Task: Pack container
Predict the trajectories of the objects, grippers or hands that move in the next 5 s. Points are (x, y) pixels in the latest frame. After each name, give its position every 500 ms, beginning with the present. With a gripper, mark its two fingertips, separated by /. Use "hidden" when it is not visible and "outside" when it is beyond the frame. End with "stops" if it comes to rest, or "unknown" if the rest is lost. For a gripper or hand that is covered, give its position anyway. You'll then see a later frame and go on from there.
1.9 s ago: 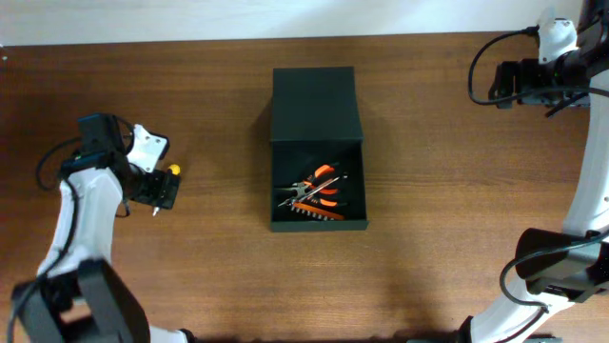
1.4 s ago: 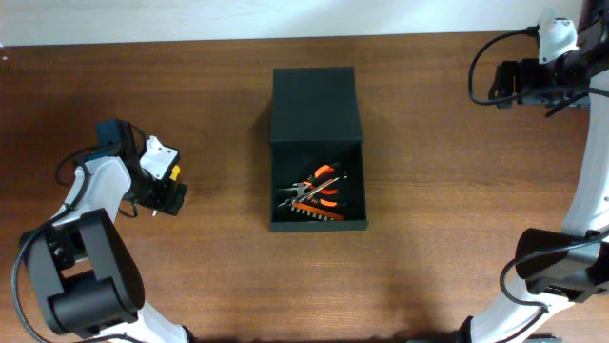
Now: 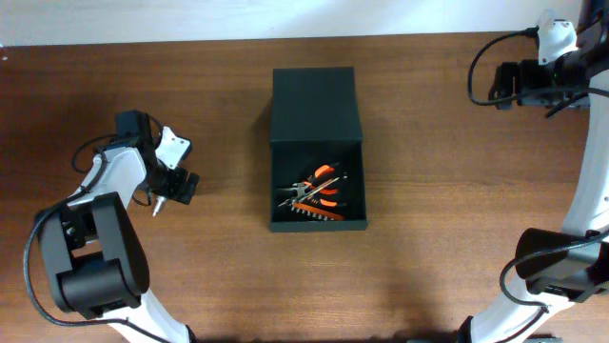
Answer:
yellow and black screwdriver: (167, 188) (167, 188) (167, 188) (167, 188) (167, 188) (169, 188) (170, 189) (190, 155) (279, 160) (317, 175) (312, 183)
robot's left gripper: (156, 183)/(194, 195) (158, 185)/(197, 195) (153, 191)/(191, 199) (159, 194)/(182, 198) (164, 195)/(178, 197) (166, 195)/(175, 197) (166, 195)/(175, 197) (181, 160)/(190, 163) (302, 150)/(305, 159) (317, 168)/(319, 178) (311, 175)/(316, 195)

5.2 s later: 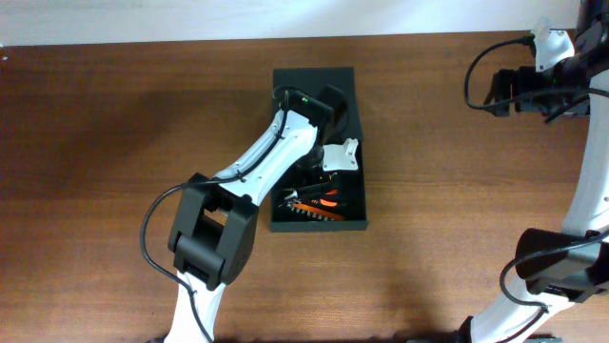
dark green box with hinged lid: (317, 150) (317, 150) (317, 150) (317, 150) (317, 150) (317, 150) (318, 150) (317, 141) (316, 133) (316, 125) (321, 123)
robot's left gripper: (308, 172)/(315, 199) (289, 99)/(298, 111) (246, 92)/(246, 92) (257, 128)/(257, 128) (259, 142)/(259, 142) (268, 140)/(268, 140) (277, 140)/(277, 140) (277, 130)/(277, 130) (275, 127)/(275, 127) (273, 108)/(273, 108) (274, 113)/(274, 113)
robot's right gripper: (485, 106)/(536, 106) (501, 104)/(501, 104) (445, 118)/(445, 118) (406, 124)/(408, 124) (395, 131)/(397, 131) (384, 132)/(386, 132) (364, 146)/(367, 146) (359, 143)/(362, 143) (357, 135)/(359, 135) (361, 118)/(364, 118) (367, 123)/(370, 123)

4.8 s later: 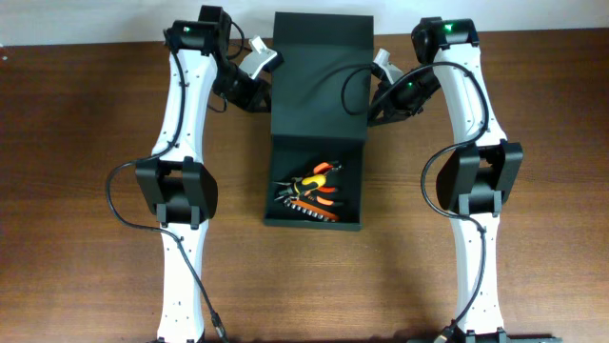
dark green box with hinged lid: (319, 121) (324, 126) (324, 126) (324, 127) (324, 127) (323, 127) (321, 127) (318, 128) (316, 142) (315, 155) (315, 155)
robot's left gripper: (276, 108)/(276, 108) (276, 112)/(276, 112) (277, 112)/(277, 112) (276, 112)/(276, 112) (276, 112)/(276, 112) (274, 111)/(274, 111) (272, 110)/(272, 110) (269, 109)/(269, 109) (268, 111)/(268, 111) (271, 113)/(271, 113) (242, 92)/(242, 92)
robot's right gripper: (366, 123)/(368, 123) (373, 115)/(376, 115) (373, 113)/(378, 113) (373, 113)/(378, 113) (373, 113)/(377, 112) (371, 113)/(375, 111) (370, 112)/(374, 111) (370, 112)/(374, 111) (369, 112)/(373, 111) (365, 112)/(369, 110) (410, 88)/(416, 88)

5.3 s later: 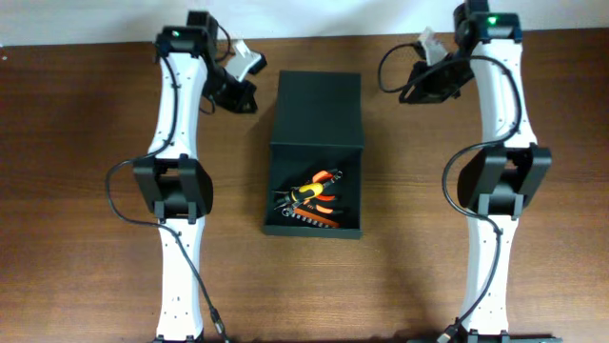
dark green box with hinged lid: (315, 155) (315, 155) (315, 155) (313, 155) (313, 149) (317, 134) (322, 135) (326, 138) (328, 148) (327, 160) (320, 193)
robot's left gripper: (258, 109)/(258, 109) (269, 116)/(269, 116) (273, 123)/(273, 123) (274, 124)/(274, 124) (278, 123)/(278, 123) (282, 102)/(282, 102) (285, 85)/(285, 85) (295, 76)/(295, 76) (293, 74)/(293, 74) (289, 118)/(289, 118) (272, 140)/(272, 140)
robot's right gripper: (401, 100)/(407, 100) (391, 117)/(396, 119) (379, 130)/(383, 132) (351, 130)/(355, 132) (351, 125)/(354, 127) (360, 113)/(363, 115) (366, 108)/(371, 110) (371, 95)/(379, 97) (384, 90)/(395, 90) (388, 90)/(399, 90) (364, 98)/(376, 96)

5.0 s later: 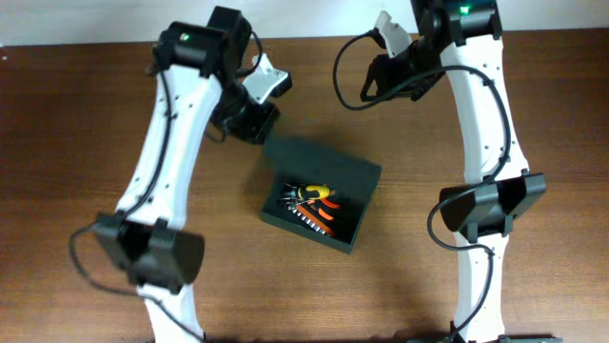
dark green box with hinged lid: (320, 193) (320, 195) (320, 195) (320, 195) (320, 195) (320, 195) (320, 194) (323, 189) (326, 183) stops
robot's left gripper: (272, 140)/(272, 140) (244, 147)/(249, 150) (197, 118)/(197, 118) (190, 141)/(190, 141) (210, 153)/(210, 153) stops
robot's right gripper: (364, 98)/(376, 96) (381, 94)/(394, 92) (417, 86)/(423, 85) (432, 169)/(437, 169) (354, 239)/(358, 238) (353, 270)/(356, 268) (345, 266)/(349, 264) (365, 241)/(369, 241) (383, 229)/(388, 229) (375, 183)/(375, 183) (349, 199)/(349, 199)

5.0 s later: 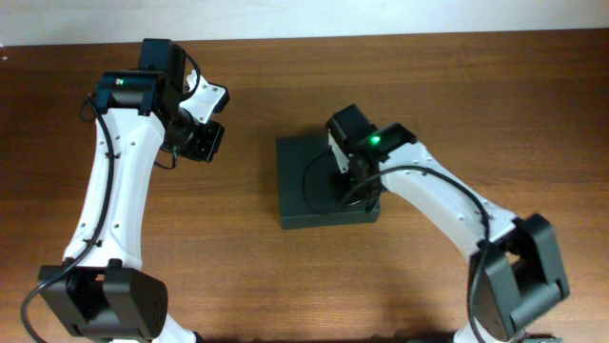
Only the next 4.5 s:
robot's left gripper: (212, 151)/(212, 151) (213, 151)/(213, 151) (191, 115)/(234, 129) (181, 121)/(228, 137) (161, 183)/(216, 200) (146, 218)/(207, 233) stops
robot's right gripper: (349, 199)/(349, 199) (346, 197)/(346, 197) (393, 130)/(431, 125) (447, 117)/(493, 118) (435, 149)/(488, 142) (444, 219)/(500, 217) (445, 219)/(501, 218) (449, 230)/(505, 230) (490, 223)/(555, 228) (452, 199)/(505, 202)

